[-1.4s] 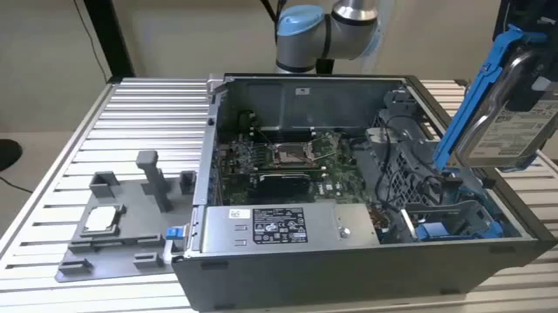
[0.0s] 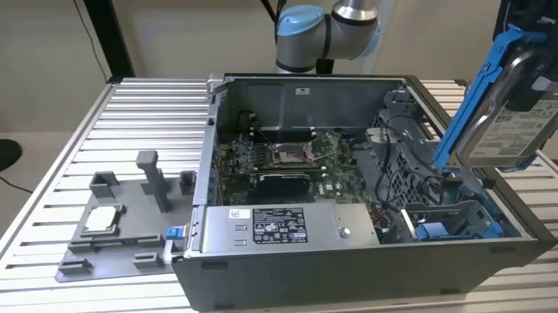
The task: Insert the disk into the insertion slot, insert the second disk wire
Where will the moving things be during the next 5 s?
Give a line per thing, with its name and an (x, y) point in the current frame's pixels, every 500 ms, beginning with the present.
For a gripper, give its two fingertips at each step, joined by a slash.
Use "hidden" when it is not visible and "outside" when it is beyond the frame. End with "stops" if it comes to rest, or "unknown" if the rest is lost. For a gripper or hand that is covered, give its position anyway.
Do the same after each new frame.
hard disk in blue caddy: (514, 103) (516, 105) (518, 108) (520, 111) (519, 113) (519, 114) (518, 116) (516, 120) (512, 126) (507, 133) (505, 138)
gripper: (505, 100)/(505, 100) (501, 97)/(501, 97) (506, 102)/(506, 102) (513, 110)/(513, 110) (513, 112)/(513, 112) (513, 113)/(513, 113) (510, 115)/(510, 115) (506, 119)/(506, 119) (502, 124)/(502, 124) (496, 130)/(496, 130) (493, 135)/(493, 135)

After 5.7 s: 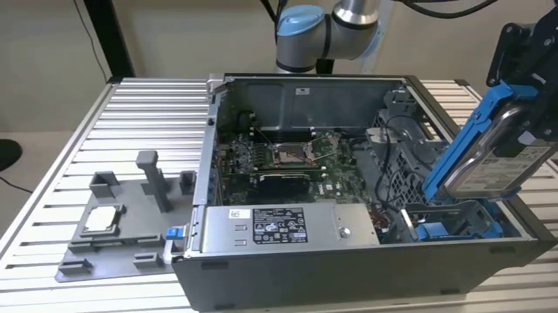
hard disk in blue caddy: (502, 144) (496, 151) (493, 157) (488, 163) (485, 167) (483, 170) (482, 171) (480, 172) (479, 173) stops
gripper: (493, 143)/(493, 143) (488, 149)/(488, 149) (483, 155)/(483, 155) (478, 161)/(478, 161) (475, 165)/(475, 165) (472, 167)/(472, 167) (471, 169)/(471, 169) (469, 170)/(469, 170) (468, 172)/(468, 172) stops

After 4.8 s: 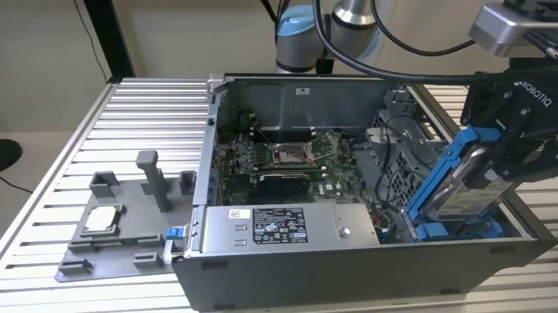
hard disk in blue caddy: (478, 176) (476, 178) (474, 180) (474, 180) (474, 180) (443, 222) stops
gripper: (466, 174)/(466, 174) (463, 178)/(463, 178) (461, 180)/(461, 180) (461, 180)/(461, 180) (461, 180)/(461, 180) (450, 147)/(489, 204) (450, 147)/(489, 204) (450, 149)/(489, 206) (449, 150)/(487, 206) (453, 149)/(491, 203) (450, 145)/(487, 198)

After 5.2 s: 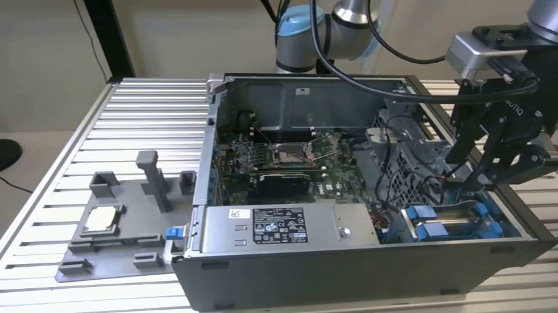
gripper: (449, 144)/(484, 196) (448, 145)/(483, 196) (447, 148)/(481, 198) (444, 148)/(475, 197) (444, 149)/(475, 197) (442, 152)/(473, 199) stops

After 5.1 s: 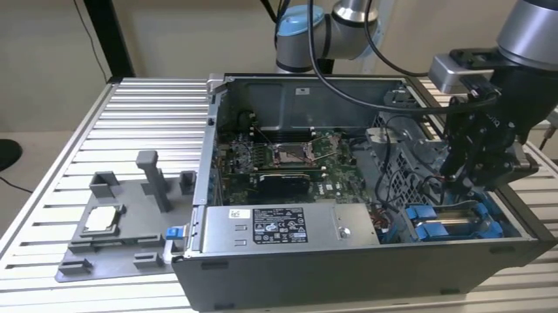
gripper: (441, 154)/(471, 201) (441, 152)/(471, 198) (441, 151)/(471, 197) (442, 152)/(472, 197) (442, 152)/(473, 198) (452, 180)/(452, 180) (452, 180)/(452, 180) (452, 180)/(452, 180) (453, 181)/(453, 181) (454, 183)/(454, 183) (456, 187)/(456, 187)

